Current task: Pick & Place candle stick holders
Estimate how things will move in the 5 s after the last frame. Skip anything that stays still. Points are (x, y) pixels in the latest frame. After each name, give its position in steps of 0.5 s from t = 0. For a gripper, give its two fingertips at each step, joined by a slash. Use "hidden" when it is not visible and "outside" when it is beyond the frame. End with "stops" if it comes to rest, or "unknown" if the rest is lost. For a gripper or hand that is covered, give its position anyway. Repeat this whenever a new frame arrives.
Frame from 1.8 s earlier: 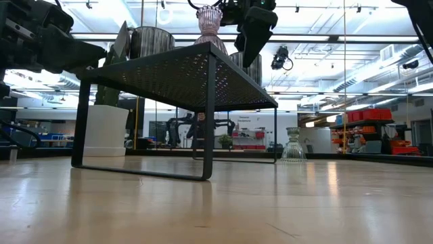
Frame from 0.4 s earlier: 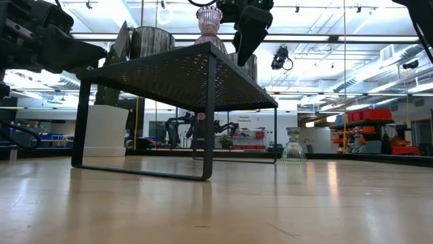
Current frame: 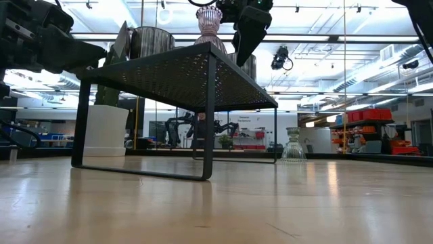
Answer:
robot's right gripper: (239, 66)/(235, 70) (238, 66)/(235, 70) (237, 63)/(233, 70) (236, 63)/(233, 70) (237, 62)/(232, 70) (236, 62)/(232, 69) (235, 63)/(233, 70) (234, 61)/(232, 70) (235, 60)/(234, 72) (236, 54)/(233, 67) (243, 35)/(239, 50)

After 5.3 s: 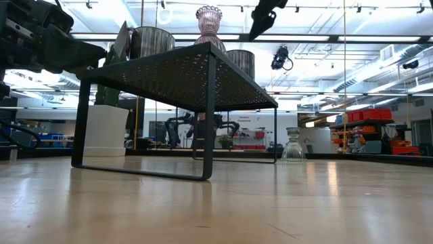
robot's right gripper: (255, 22)/(250, 39) outside/(256, 29) outside/(257, 26) outside/(255, 24) outside/(246, 22) (260, 27)/(254, 51) (259, 47)/(256, 60) (258, 60)/(258, 64) (258, 62)/(258, 63) (257, 64)/(257, 64) (244, 60)/(244, 60)

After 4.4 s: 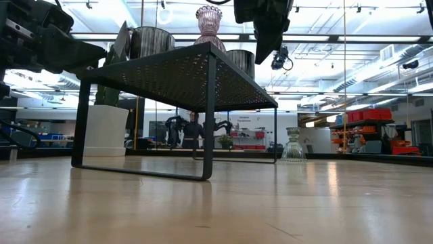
ribbed silver cup candle holder: (239, 67) (233, 68) (227, 69) (226, 69) (225, 69) (219, 69) hidden hidden hidden hidden hidden
robot's right gripper: (258, 63)/(258, 63) (247, 62)/(247, 62) (239, 59)/(239, 59) (240, 57)/(240, 57) (242, 69)/(242, 69) (232, 66)/(232, 66) (226, 64)/(226, 64) (238, 71)/(238, 71) (229, 67)/(229, 67) (229, 66)/(229, 66) (227, 72)/(227, 72)

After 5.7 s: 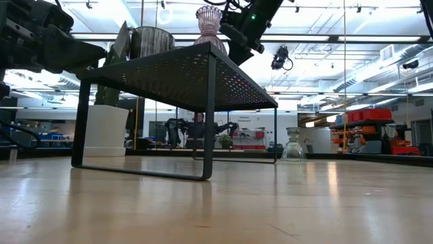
robot's right gripper: (227, 72)/(227, 72) (222, 70)/(222, 70) (219, 68)/(219, 68) (216, 65)/(216, 65) (215, 65)/(215, 65) (223, 45)/(223, 45) (230, 41)/(231, 41) (237, 44)/(237, 44) (250, 60)/(251, 61) (272, 71)/(272, 72) (278, 75)/(278, 75)

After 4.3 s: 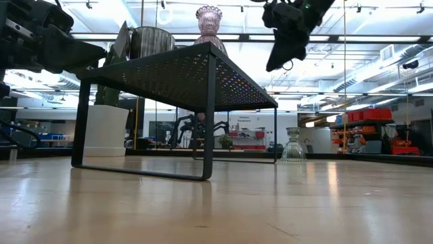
robot's right gripper: (266, 69)/(266, 70) (277, 73)/(277, 73) (280, 79)/(281, 79) (286, 89)/(287, 90) (283, 90)/(284, 91) (288, 103)/(289, 103) (290, 107)/(291, 107) (287, 108)/(295, 108) (292, 109)/(296, 108) (293, 107)/(291, 108) (286, 108)/(282, 109)

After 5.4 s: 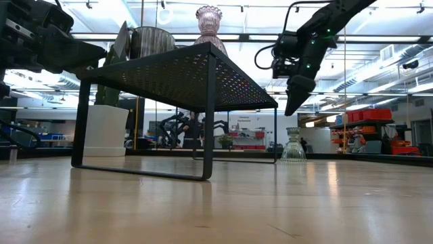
clear glass candlestick holder: (293, 146) (293, 146) (293, 146) (293, 146) (293, 146) (293, 146) (293, 146) (295, 144) (301, 138) (306, 120) (302, 94)
robot's right gripper: (287, 116)/(286, 115) (286, 123)/(288, 124) (288, 134)/(290, 133) (291, 136)/(293, 135) (290, 136)/(292, 135) (291, 136)/(292, 135) (291, 136)/(292, 135) (291, 135)/(292, 135) (298, 128)/(297, 128) (306, 111)/(305, 111) (300, 81)/(298, 83)

